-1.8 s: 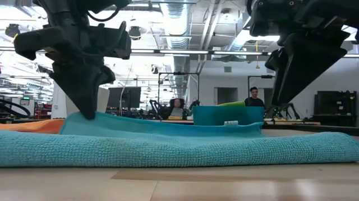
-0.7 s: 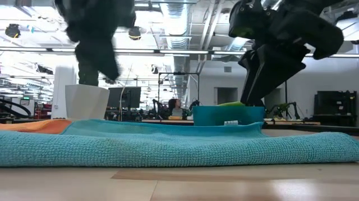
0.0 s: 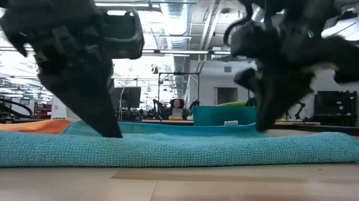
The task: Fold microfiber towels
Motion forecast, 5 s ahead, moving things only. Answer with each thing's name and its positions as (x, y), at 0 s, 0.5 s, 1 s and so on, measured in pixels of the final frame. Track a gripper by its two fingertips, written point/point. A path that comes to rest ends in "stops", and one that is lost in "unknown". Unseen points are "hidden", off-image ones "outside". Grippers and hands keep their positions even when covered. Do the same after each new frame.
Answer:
light blue microfiber towel: (170, 143) (165, 143) (160, 143) (158, 142) (154, 142) (154, 142) (153, 143) (151, 143) stops
robot's left gripper: (117, 143)/(117, 143) (102, 149)/(102, 149) (101, 150)/(101, 150) (98, 151)/(98, 151) (115, 105)/(115, 105) (143, 94)/(143, 94) (126, 131)/(126, 131) (131, 105)/(131, 105) (123, 68)/(123, 68) (59, 157)/(59, 157) (57, 161)/(57, 161)
robot's right gripper: (260, 134)/(259, 133) (247, 125)/(245, 124) (237, 122)/(237, 122) (223, 125)/(223, 125) (211, 93)/(211, 93) (209, 86)/(210, 86) (207, 136)/(207, 136) (202, 79)/(202, 80) (252, 123)/(251, 124) (256, 144)/(255, 145) (253, 164)/(253, 164)

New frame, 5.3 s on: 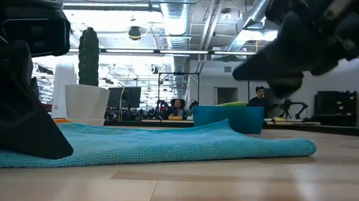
light blue microfiber towel: (149, 143) (149, 143) (151, 143) (154, 142) (173, 138) stops
robot's left gripper: (56, 173)/(56, 173) (58, 178)/(58, 178) (55, 179)/(55, 179) (76, 167)/(76, 167) (109, 151)/(109, 151) (106, 142)/(106, 142) (94, 130)/(94, 130) (90, 114)/(90, 114) (73, 157)/(73, 157) (59, 144)/(59, 144) (133, 54)/(133, 54)
robot's right gripper: (234, 81)/(234, 82) (272, 147)/(271, 147) (282, 170)/(281, 170) (250, 76)/(249, 78) (225, 92)/(225, 93) (248, 131)/(247, 131) (263, 168)/(263, 168) (258, 132)/(257, 132) (219, 125)/(219, 125) (230, 162)/(230, 161) (263, 70)/(261, 72)

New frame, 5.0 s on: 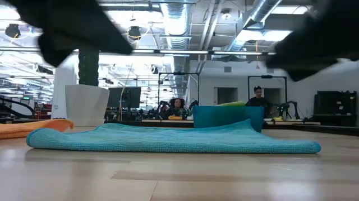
light blue microfiber towel: (172, 138) (172, 138) (171, 138) (171, 138) (172, 138) (172, 138) (177, 138) (171, 136) (167, 136) (163, 133) (157, 135)
robot's left gripper: (133, 54)/(133, 54) (220, 75)/(220, 75) (220, 106)/(220, 106) (199, 133)/(199, 133) (211, 123)/(211, 123) (232, 134)/(232, 134) (232, 160)/(232, 160) (241, 155)/(241, 155) (189, 135)/(189, 135) (184, 138)/(184, 138) (184, 164)/(184, 164)
robot's right gripper: (263, 70)/(261, 72) (328, 99)/(310, 102) (316, 165)/(297, 158) (319, 161)/(306, 157) (317, 160)/(305, 156) (317, 159)/(306, 156) (318, 146)/(309, 144) (252, 106)/(250, 106) (239, 94)/(237, 95) (212, 83)/(211, 83) (178, 100)/(177, 100)

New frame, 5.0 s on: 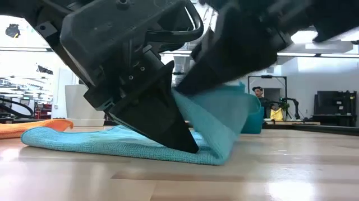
light blue microfiber towel: (157, 135) (162, 137) (160, 134) (158, 132) (157, 134) (155, 137) (154, 142) stops
robot's left gripper: (184, 164)/(184, 164) (173, 127)/(173, 127) (129, 140)/(129, 140) (126, 155)/(126, 155) (129, 153)/(129, 153) (129, 152)/(129, 152) (128, 153)/(128, 153) (128, 154)/(128, 154) (131, 88)/(131, 88) (124, 47)/(124, 47) (184, 50)/(184, 50)
robot's right gripper: (178, 100)/(177, 100) (183, 109)/(181, 109) (174, 97)/(173, 97) (162, 110)/(161, 110) (153, 100)/(152, 100) (146, 105)/(145, 105) (137, 131)/(137, 131) (141, 160)/(139, 158) (126, 146)/(125, 145) (126, 90)/(126, 99) (245, 91)/(228, 98)

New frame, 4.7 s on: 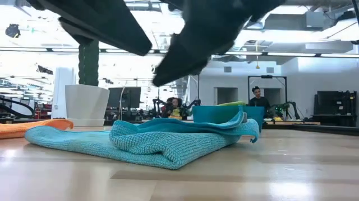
light blue microfiber towel: (151, 142) (151, 142) (150, 142) (146, 141) (143, 142) (141, 141) (137, 142) (133, 143) (129, 143) (125, 144) (125, 144)
robot's left gripper: (148, 51)/(148, 51) (189, 82)/(189, 82) (174, 138)/(174, 138) (164, 148)/(164, 148) (160, 151)/(160, 151) (148, 158)/(148, 158) (154, 86)/(154, 86) (130, 139)/(130, 139) (109, 162)/(109, 162) (108, 165)/(108, 165) (112, 161)/(112, 161)
robot's right gripper: (158, 78)/(154, 88) (290, 108)/(266, 113) (269, 144)/(256, 141) (220, 124)/(216, 121) (205, 91)/(204, 90) (201, 104)/(201, 105) (193, 142)/(195, 142) (190, 138)/(192, 139) (172, 123)/(175, 124) (167, 111)/(170, 114) (172, 119)/(174, 122)

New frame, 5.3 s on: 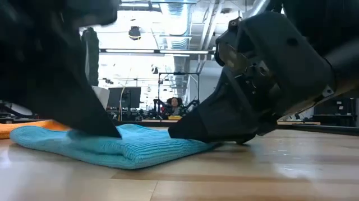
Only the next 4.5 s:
light blue microfiber towel: (123, 145) (125, 145) (126, 144) (129, 144) (129, 144) (129, 144) (131, 144) (133, 144) (131, 143) (131, 137)
robot's left gripper: (115, 142)/(115, 142) (106, 55)/(106, 55) (63, 69)/(63, 69) (44, 90)/(46, 87) (25, 106)/(28, 103) (21, 108)/(25, 106) (33, 138)/(38, 136) (40, 151)/(40, 150) (48, 123)/(48, 123) (79, 86)/(79, 86)
robot's right gripper: (174, 147)/(177, 149) (153, 66)/(156, 76) (133, 165)/(139, 161) (118, 63)/(125, 72) (91, 144)/(102, 141) (88, 88)/(98, 92) outside outside outside/(156, 8) (150, 123)/(159, 128)

